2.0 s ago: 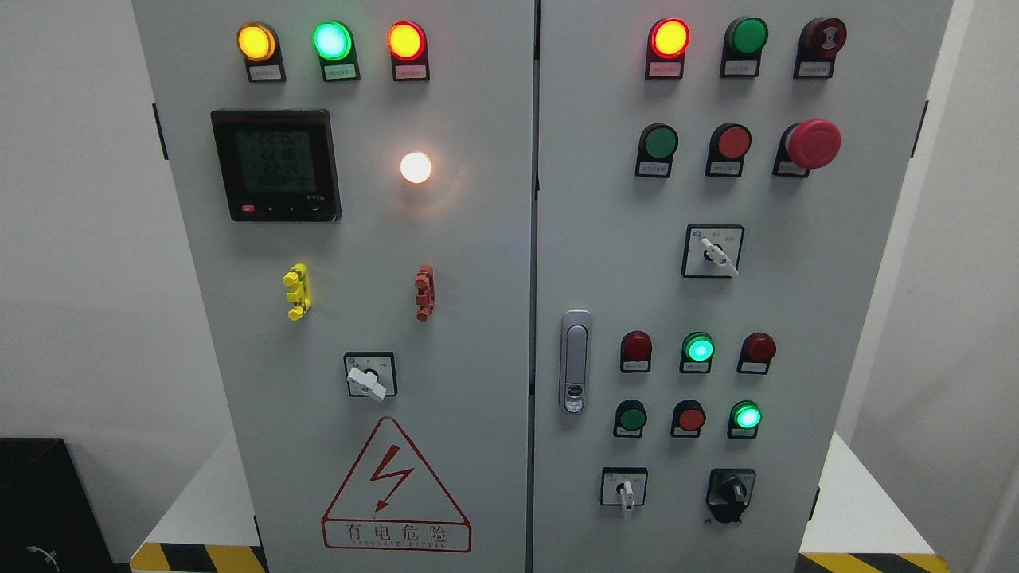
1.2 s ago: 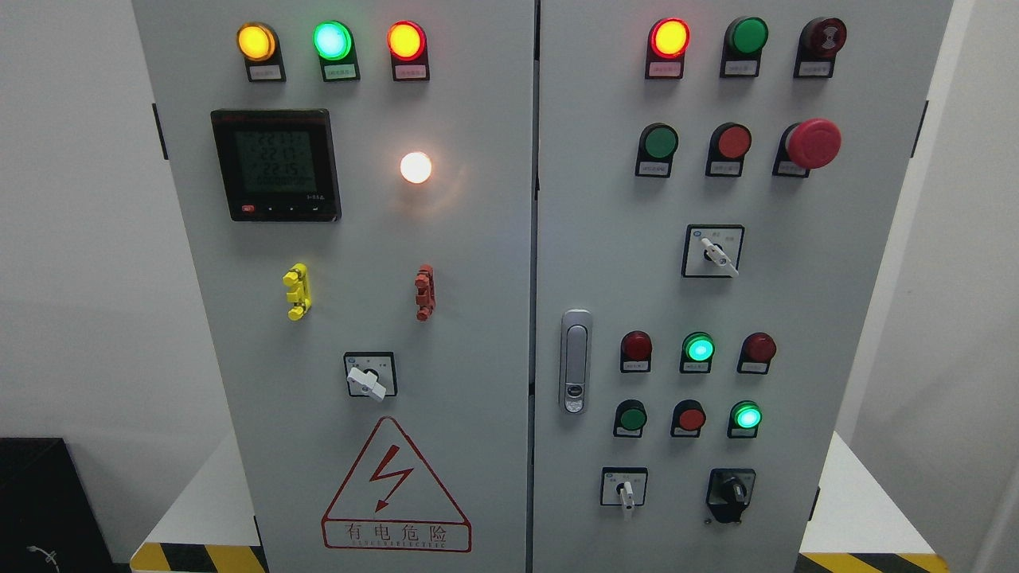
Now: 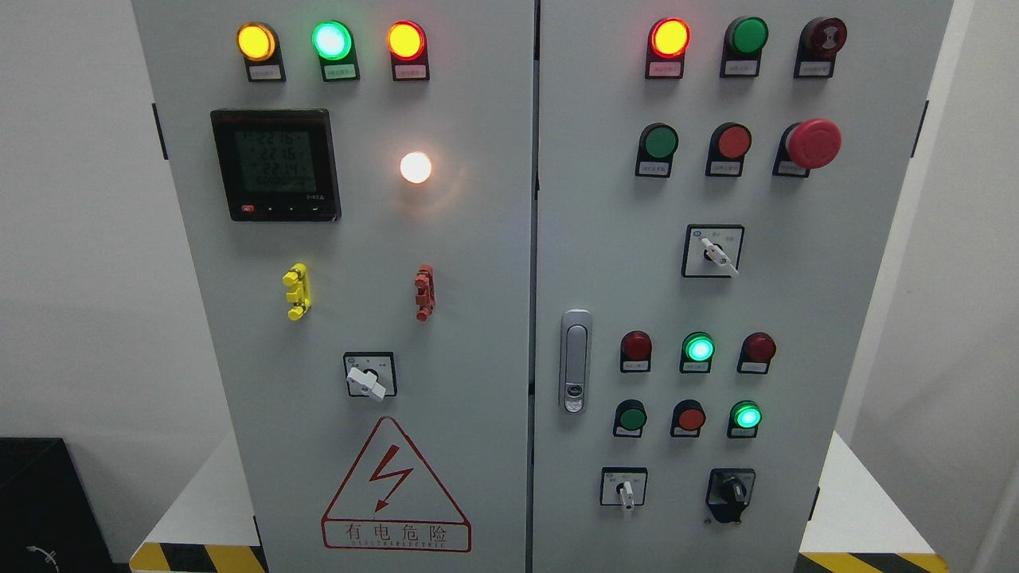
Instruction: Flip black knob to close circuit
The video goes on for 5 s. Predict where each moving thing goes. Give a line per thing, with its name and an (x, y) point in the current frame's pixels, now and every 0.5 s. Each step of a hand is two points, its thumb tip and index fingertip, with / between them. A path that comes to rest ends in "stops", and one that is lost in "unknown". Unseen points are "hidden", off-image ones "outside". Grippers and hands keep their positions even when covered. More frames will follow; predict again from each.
right robot hand: outside outside outside outside outside (701, 537)/(756, 559) (701, 516)/(758, 543) (705, 512)/(762, 536) (710, 511)/(768, 530) (716, 510)/(775, 527) (721, 510)/(785, 528)

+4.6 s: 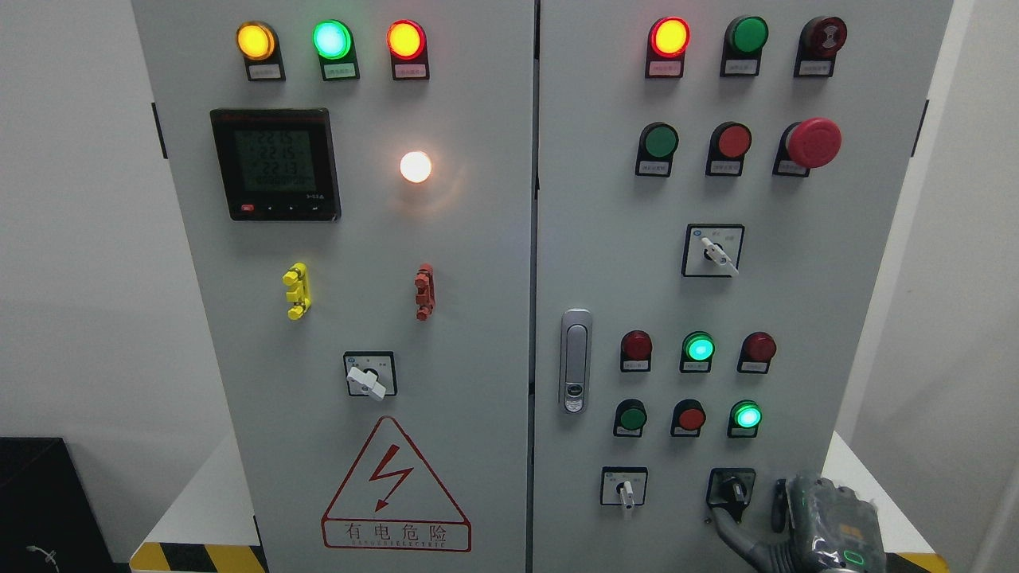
right robot hand: (716, 509)/(777, 527) (723, 510)/(788, 528) (729, 512)/(797, 528) (736, 514)/(803, 528) (738, 514)/(805, 528) (736, 512)/(803, 526) (730, 511)/(795, 525) (721, 519)/(781, 532) (711, 527)/(768, 540) (701, 546)/(750, 544) (694, 568)/(733, 546)

